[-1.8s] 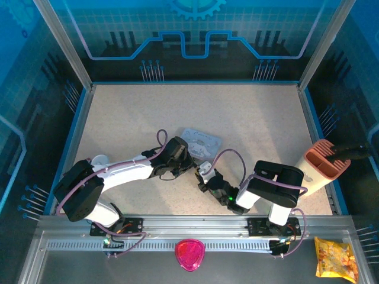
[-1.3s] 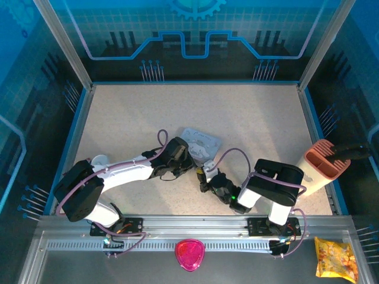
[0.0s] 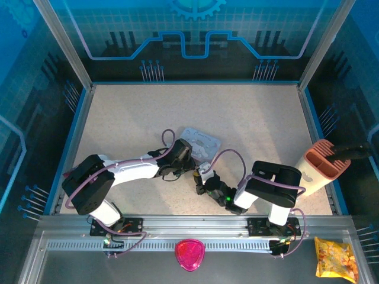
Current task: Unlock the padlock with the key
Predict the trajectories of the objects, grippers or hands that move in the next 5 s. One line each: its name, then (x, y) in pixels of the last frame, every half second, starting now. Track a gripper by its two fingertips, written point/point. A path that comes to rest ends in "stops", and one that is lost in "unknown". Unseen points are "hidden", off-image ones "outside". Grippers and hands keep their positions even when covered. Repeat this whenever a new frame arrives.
light blue cartoon tin box: (198, 147) (198, 147) (196, 148) (194, 149) (194, 149) (194, 148) (195, 146) (195, 144) (193, 142) stops
small padlock with key: (196, 166) (197, 166) (194, 168) (192, 170) (191, 169) (191, 168) (190, 167) (189, 165) (188, 163) stops
robot's left gripper: (190, 166)/(192, 164) (191, 166)/(192, 166) (187, 167)/(188, 167) (187, 168)/(188, 167) (187, 168)/(187, 167) (185, 168)/(189, 166) (171, 155)/(183, 150) (172, 149)/(185, 146) stops
robot's right gripper: (196, 172)/(196, 172) (199, 168)/(199, 168) (194, 176)/(198, 172) (190, 176)/(195, 172) (191, 172)/(192, 172) (193, 173)/(193, 173) (197, 173)/(197, 173) (193, 172)/(199, 168) (192, 165)/(201, 163) (190, 165)/(200, 164) (185, 165)/(194, 164)

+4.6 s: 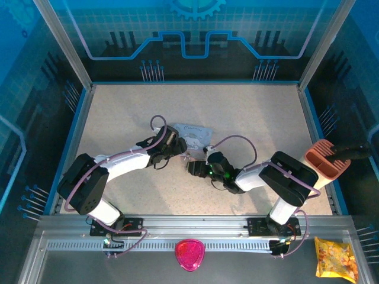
light blue cartoon tin box: (192, 141) (192, 141) (192, 141) (193, 139) (196, 134) (199, 135) (203, 133) stops
small padlock with key: (188, 163) (188, 161) (189, 160) (193, 157) (201, 151) (208, 150) (212, 149) (216, 148) (219, 151) (219, 164) hidden
robot's left gripper: (170, 150)/(182, 146) (170, 151)/(182, 146) (170, 151)/(182, 146) (175, 154)/(187, 149) (176, 166)/(188, 162) (172, 162)/(185, 156) (181, 147)/(195, 142) (182, 146)/(195, 141) (178, 148)/(193, 144) (159, 150)/(178, 147) (144, 152)/(164, 150)
robot's right gripper: (190, 164)/(199, 164) (186, 165)/(193, 164) (190, 164)/(192, 164) (193, 164)/(195, 164) (198, 152)/(199, 153) (208, 153)/(209, 154) (209, 152)/(210, 153) (217, 146)/(218, 147) (219, 148)/(220, 148) (219, 168)/(221, 168) (214, 180)/(222, 179)

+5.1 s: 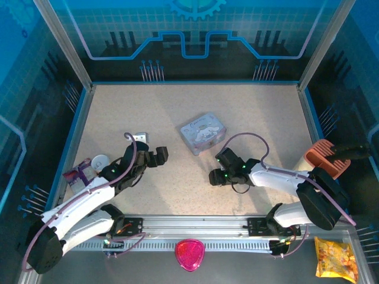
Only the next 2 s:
robot's left gripper: (142, 151)/(163, 149) (126, 139)/(148, 136) (115, 138)/(137, 136) (121, 135)/(141, 135) (120, 132)/(140, 131)
robot's right gripper: (213, 179)/(223, 178) (226, 153)/(242, 149) (241, 139)/(261, 135) (244, 137)/(264, 134) (247, 132)/(267, 130)

